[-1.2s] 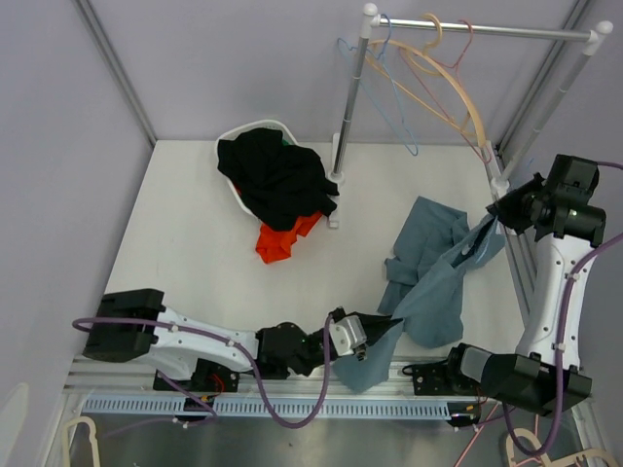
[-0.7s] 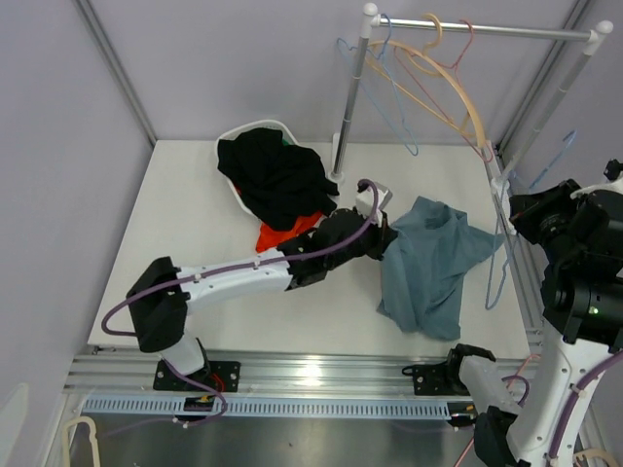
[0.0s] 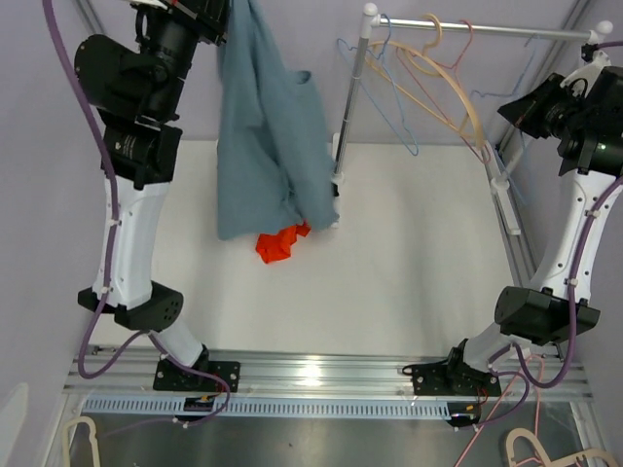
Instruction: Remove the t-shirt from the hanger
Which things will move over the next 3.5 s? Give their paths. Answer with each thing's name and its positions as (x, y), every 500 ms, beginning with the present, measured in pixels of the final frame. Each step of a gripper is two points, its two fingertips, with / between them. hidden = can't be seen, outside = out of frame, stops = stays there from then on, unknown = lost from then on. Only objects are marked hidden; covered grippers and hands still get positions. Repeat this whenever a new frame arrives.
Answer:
blue-grey t-shirt: (271, 134) (275, 154) (274, 155) (274, 184) (280, 196) stops
light blue wire hanger: (506, 122) (499, 127) (497, 99) (481, 94) (472, 92) (470, 101) stops
wooden hanger: (430, 88) (419, 94) (425, 93) (423, 93) (417, 93) (422, 93) (417, 93) (422, 93)
pink wire hanger: (448, 93) (431, 94) (449, 96) (446, 96) stops
robot's left gripper: outside outside outside (244, 71)/(244, 71) (273, 167)/(273, 167) (277, 171)/(278, 170) (259, 165)/(282, 148) (210, 120)/(240, 101)
robot's right gripper: (501, 109)/(501, 109) (492, 110)/(492, 110) (492, 79)/(492, 79) (477, 78)/(477, 78) (466, 83)/(466, 83) (465, 85)/(476, 96) (480, 79)/(499, 90) (483, 122)/(516, 137)

